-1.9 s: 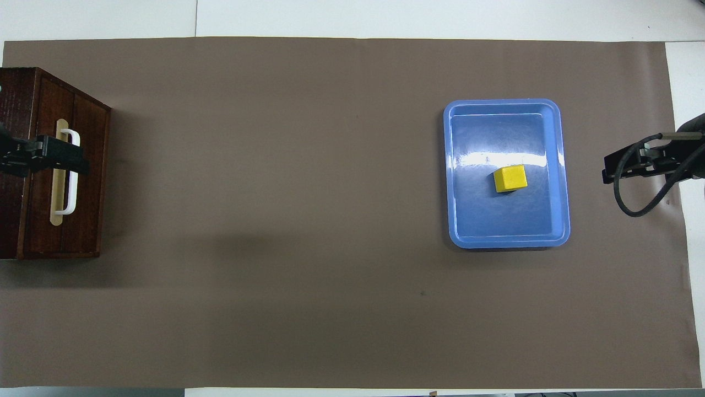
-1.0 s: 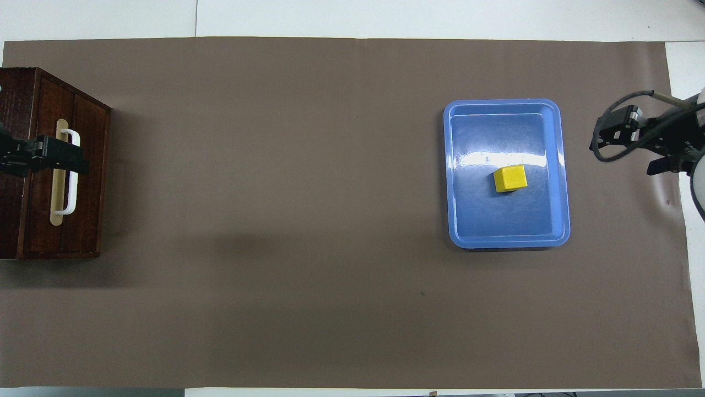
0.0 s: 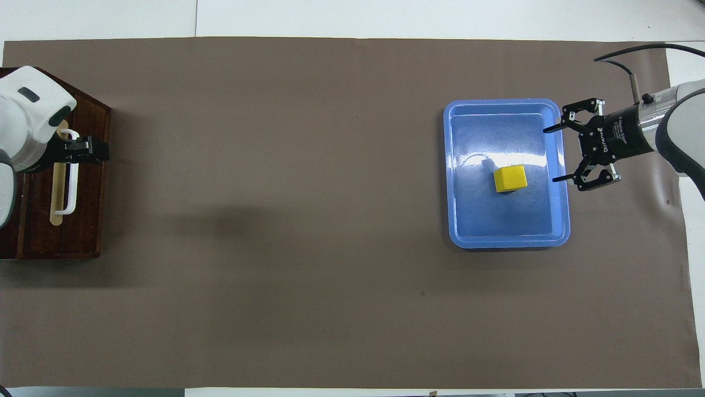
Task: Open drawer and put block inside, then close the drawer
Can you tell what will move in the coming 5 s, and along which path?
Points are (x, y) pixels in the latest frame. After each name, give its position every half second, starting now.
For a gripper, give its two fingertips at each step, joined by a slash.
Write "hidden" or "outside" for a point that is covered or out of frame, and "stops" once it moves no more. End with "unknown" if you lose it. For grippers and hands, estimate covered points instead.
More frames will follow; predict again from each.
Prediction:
yellow block: (510, 179) (510, 179) (510, 179) (510, 179) (510, 179) (510, 179) (505, 173) (493, 152) (439, 143) (380, 148) (319, 152)
wooden drawer with white handle: (20, 168) (20, 168) (20, 168) (36, 167) (70, 167) (85, 168) stops
robot's left gripper: (94, 158)/(34, 163) (114, 153)/(62, 151) (117, 155)/(68, 149) (146, 148)/(98, 146) (185, 147)/(139, 148) (198, 148)/(152, 150) (195, 146)/(149, 150) (193, 133)/(143, 145) (167, 117)/(127, 155) (145, 127)/(129, 183) (159, 111)/(169, 165)
robot's right gripper: (555, 177)/(546, 133) (546, 187)/(537, 146) (532, 187)/(525, 149) (523, 195)/(517, 157) (518, 196)/(510, 159) (515, 198)/(507, 163) (510, 192)/(505, 170) (512, 170)/(507, 147) (438, 154)/(433, 129) (376, 165)/(372, 140) (319, 169)/(320, 143)

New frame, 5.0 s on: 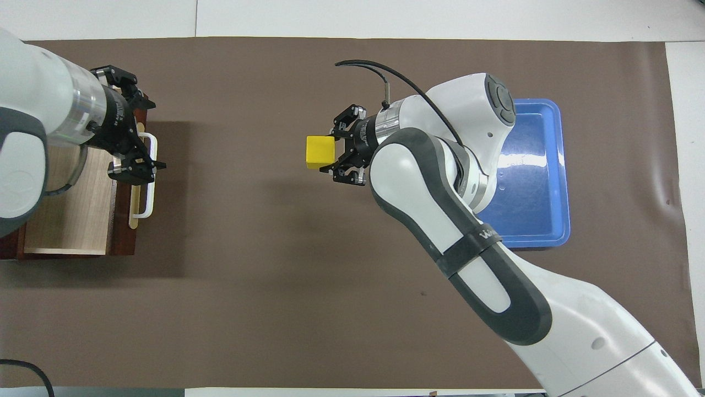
yellow block: (321, 152) (300, 154) (299, 153) (298, 153) (298, 153) (298, 154) (298, 155) (297, 156) (298, 156) (283, 150) (208, 134)
robot's left gripper: (149, 108)/(160, 163) (239, 123)/(243, 171) (256, 127)/(258, 172) (279, 137)/(278, 183) (282, 135)/(281, 181) (289, 137)/(288, 182) (288, 142)/(288, 168) (288, 141)/(287, 168) (292, 142)/(291, 169) (285, 139)/(284, 167) (185, 111)/(185, 141)
robot's right gripper: (324, 168)/(324, 142) (302, 171)/(303, 145) (301, 170)/(302, 144) (301, 170)/(303, 144) (301, 169)/(302, 144) (301, 169)/(302, 143) (299, 172)/(300, 146) (299, 171)/(300, 146) (301, 171)/(303, 140) (332, 162)/(335, 118) (433, 161)/(423, 113)

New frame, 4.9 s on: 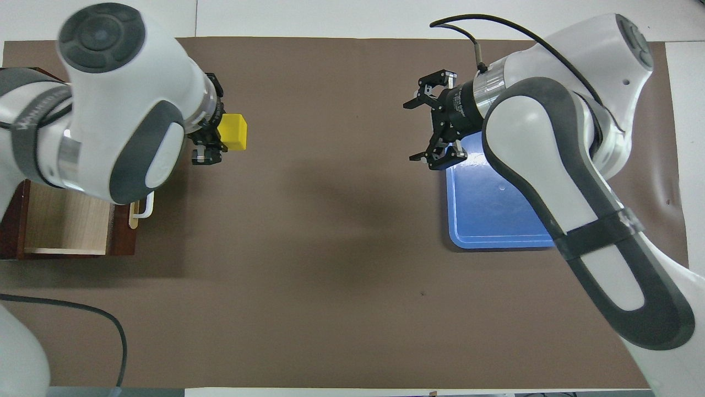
yellow block: (231, 132) (128, 139) (64, 150) (86, 166) (94, 173) (94, 173) (92, 174) (90, 174) hidden hidden hidden
wooden drawer with white handle: (87, 169) (87, 169) (87, 169) (87, 169) (87, 169) (87, 169) (86, 169) (63, 169) (28, 168) (21, 168) (20, 168)
robot's left gripper: (219, 117)/(219, 146) (75, 112)/(74, 144) (62, 138)/(60, 167) (83, 156)/(81, 183) (80, 153)/(78, 190) (86, 119)/(86, 169) (137, 140)/(133, 185) (112, 141)/(109, 186) (50, 144)/(52, 190) (47, 141)/(38, 187) (61, 166)/(16, 201)
robot's right gripper: (409, 155)/(404, 108) (524, 184)/(489, 142) (637, 198)/(575, 181) (652, 185)/(591, 187) (642, 184)/(583, 186) (650, 185)/(591, 185) stops

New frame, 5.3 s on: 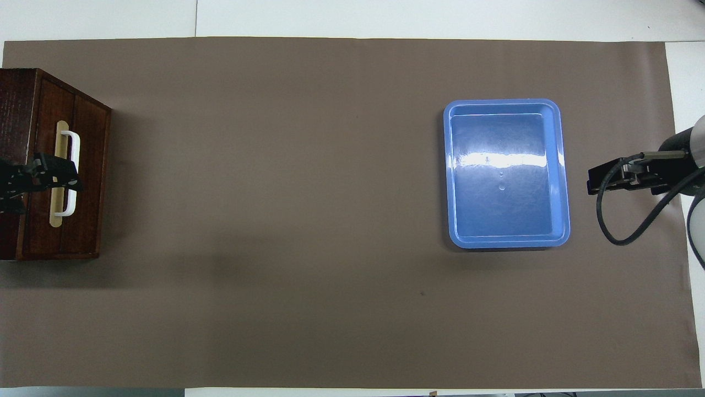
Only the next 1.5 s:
robot's left gripper: (76, 187)/(22, 209) (74, 186)/(16, 194) (83, 178)/(25, 184) (77, 173)/(18, 179)

